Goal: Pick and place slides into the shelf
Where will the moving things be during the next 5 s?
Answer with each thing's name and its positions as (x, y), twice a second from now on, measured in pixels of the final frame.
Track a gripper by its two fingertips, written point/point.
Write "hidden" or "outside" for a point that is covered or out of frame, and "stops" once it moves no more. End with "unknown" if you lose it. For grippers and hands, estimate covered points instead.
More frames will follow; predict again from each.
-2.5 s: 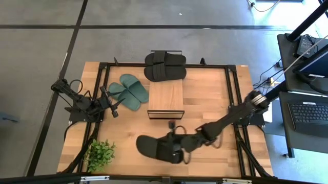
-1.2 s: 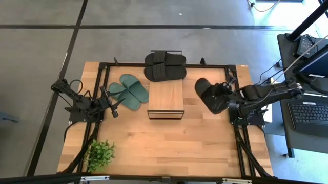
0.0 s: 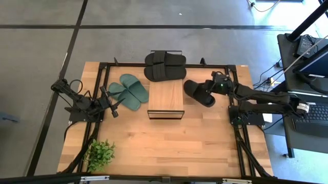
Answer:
black slide sandal: (199, 94) (194, 94) (188, 91) (186, 90) (184, 90) (184, 90) (184, 90) (184, 90) (184, 90) (184, 90) (181, 94)
robot's right gripper: (198, 85)/(198, 84) (192, 86)/(192, 86) (185, 85)/(185, 84) (184, 83)/(184, 82) (186, 84)/(186, 81) (191, 84)/(193, 80) (199, 86)/(202, 84) (203, 92)/(207, 91) (201, 93)/(205, 94) (200, 94)/(203, 94) (198, 95)/(200, 95)

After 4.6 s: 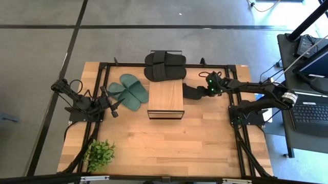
black slide sandal: (183, 90) (180, 95) (177, 94) (174, 91) (172, 89) (169, 86) stops
robot's right gripper: (200, 94)/(203, 94) (198, 94)/(199, 94) (195, 91)/(196, 91) (194, 88)/(194, 88) (190, 86)/(190, 86) (183, 85)/(184, 85) (183, 85)/(184, 85) (183, 84)/(185, 84) (182, 83)/(186, 83) (182, 86)/(185, 86) (183, 83)/(186, 83)

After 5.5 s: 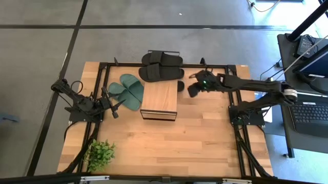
robot's left gripper: (123, 94)/(126, 99) (119, 88)/(123, 92) (116, 84)/(120, 88) (123, 88)/(125, 91) (123, 86)/(126, 89) (125, 83)/(128, 85) (122, 80)/(125, 82) (123, 78)/(125, 79) (124, 79)/(129, 84) (127, 82)/(131, 88) (127, 82)/(131, 88)
robot's right gripper: (190, 87)/(193, 85) (194, 93)/(196, 89) (189, 92)/(191, 89) stops

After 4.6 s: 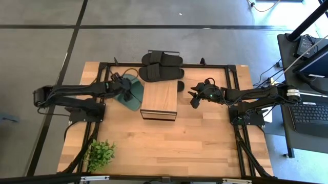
green slide sandal: (134, 88) (134, 87) (134, 86) (131, 84) (129, 82) (126, 78) (127, 77) (139, 80) (156, 82) (164, 82) (166, 81)
robot's left gripper: (126, 81)/(130, 87) (126, 81)/(130, 87) (125, 80)/(128, 83) (126, 81)/(127, 81) (124, 76)/(124, 76) (118, 71)/(118, 71) (118, 67)/(118, 67) (132, 71)/(132, 71) (153, 76)/(153, 76) (159, 75)/(159, 75) (161, 76)/(161, 76)
robot's right gripper: (188, 92)/(191, 88) (189, 92)/(191, 88) (189, 92)/(191, 88) (189, 92)/(191, 88) (189, 92)/(191, 89) (189, 92)/(191, 89) (186, 93)/(188, 90) (181, 90)/(183, 87) (179, 90)/(180, 86) (178, 92)/(179, 89) (177, 94)/(178, 88)

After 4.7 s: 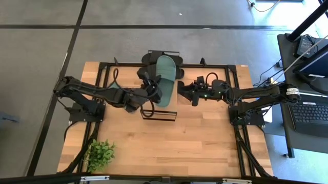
green slide sandal: (165, 81) (166, 81) (165, 80) (165, 78) (165, 77) (165, 78) (163, 77) (166, 71) (178, 72) (190, 74) (195, 84)
robot's left gripper: (160, 76)/(160, 76) (161, 75)/(161, 75) (160, 74)/(160, 74) (159, 71)/(159, 71) (158, 71)/(159, 72) (158, 71)/(159, 73) (155, 73)/(158, 78) (148, 77)/(152, 82) (142, 83)/(145, 90) (132, 77)/(135, 84) (134, 81)/(136, 88)
robot's right gripper: (178, 92)/(179, 88) (174, 94)/(176, 89) (172, 95)/(172, 90) (164, 99)/(164, 93) (163, 99)/(163, 95) (163, 99)/(163, 96) (163, 96)/(163, 94) (164, 89)/(164, 87) (172, 87)/(172, 86) (196, 89)/(197, 88) (203, 98)/(204, 97)

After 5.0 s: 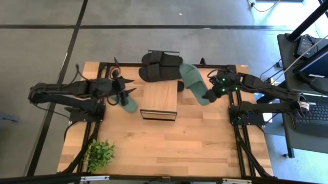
green slide sandal: (195, 84) (198, 99) (196, 106) (195, 110) stops
robot's right gripper: (203, 98)/(204, 97) (207, 109)/(208, 108) (205, 114)/(206, 113) (206, 117)/(207, 116) (206, 115)/(208, 113) (205, 114)/(209, 109) (207, 110)/(210, 105) (208, 105)/(214, 101) (209, 110)/(217, 109) (213, 115)/(221, 117) (209, 116)/(216, 118)

